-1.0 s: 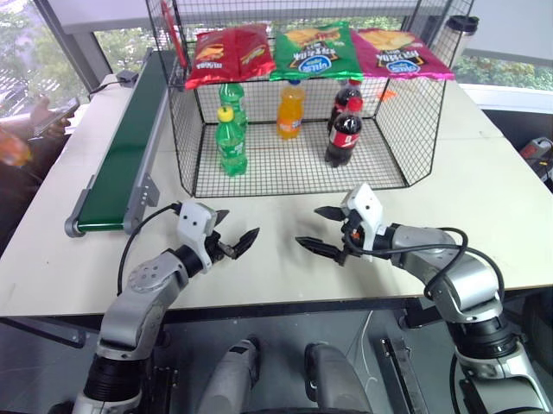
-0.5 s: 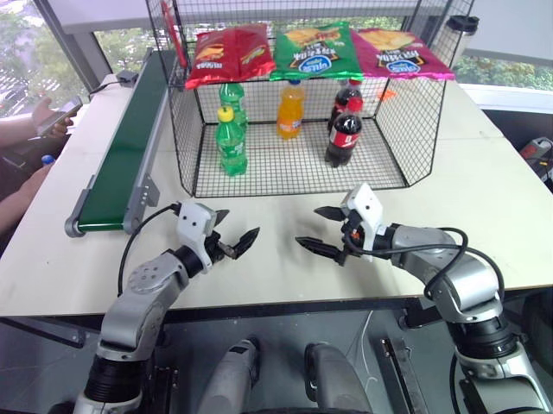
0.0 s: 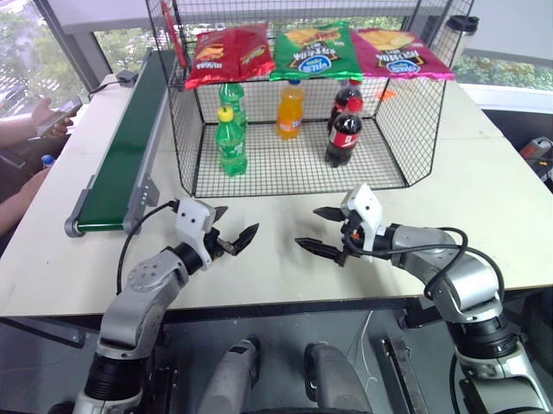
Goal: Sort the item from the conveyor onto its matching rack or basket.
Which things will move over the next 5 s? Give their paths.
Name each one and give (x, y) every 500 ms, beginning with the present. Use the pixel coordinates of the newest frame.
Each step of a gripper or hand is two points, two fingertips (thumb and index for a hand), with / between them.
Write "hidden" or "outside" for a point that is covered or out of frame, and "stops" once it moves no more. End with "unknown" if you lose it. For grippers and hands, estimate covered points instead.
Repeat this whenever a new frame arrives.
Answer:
orange soda bottle with blue cap: (60, 184) (66, 149) (129, 49) (139, 64) (127, 84) (113, 107) (97, 138) (82, 167) (77, 178) (167, 152) (251, 195)
left gripper: (228, 206)/(259, 223) (209, 198)/(243, 213) (146, 183)/(186, 195) (92, 196)/(135, 200) (60, 205)/(106, 202) (59, 204)/(105, 201) (65, 200)/(111, 198) (69, 195)/(114, 194) (78, 194)/(121, 192) (162, 172)/(200, 185) (243, 204)/(264, 230)
right gripper: (313, 211)/(294, 239) (306, 207)/(288, 238) (285, 195)/(270, 230) (268, 184)/(253, 224) (267, 188)/(253, 228) (269, 191)/(254, 229) (271, 191)/(257, 230) (272, 191)/(258, 229) (274, 191)/(259, 229) (274, 185)/(258, 224) (283, 178)/(265, 214)
hand on the left: (48, 169)/(60, 167) (55, 131)/(70, 131) (121, 20)/(133, 34) (116, 20)/(135, 36) outside outside outside outside outside outside outside

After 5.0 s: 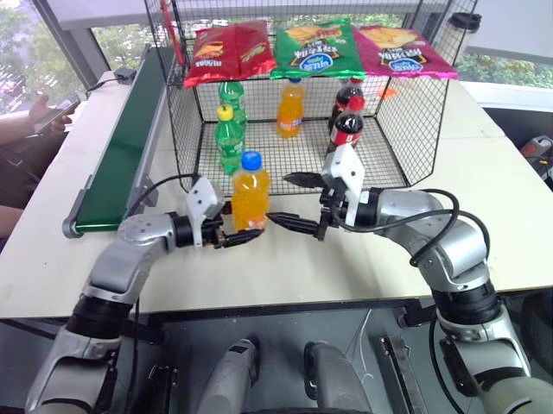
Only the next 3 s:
orange soda bottle with blue cap: (251, 195) (270, 204) (276, 201) (279, 198) (285, 186) (288, 166) (291, 146)
left gripper: (243, 204)/(264, 230) (261, 210)/(282, 239) (267, 207)/(288, 235) (269, 198)/(296, 232) (245, 191)/(268, 220) (235, 189)/(263, 212) (226, 187)/(258, 205)
right gripper: (283, 178)/(265, 214) (286, 174)/(266, 210) (282, 172)/(261, 201) (282, 171)/(264, 198) (289, 158)/(270, 183) (293, 142)/(274, 161) (298, 126)/(279, 139)

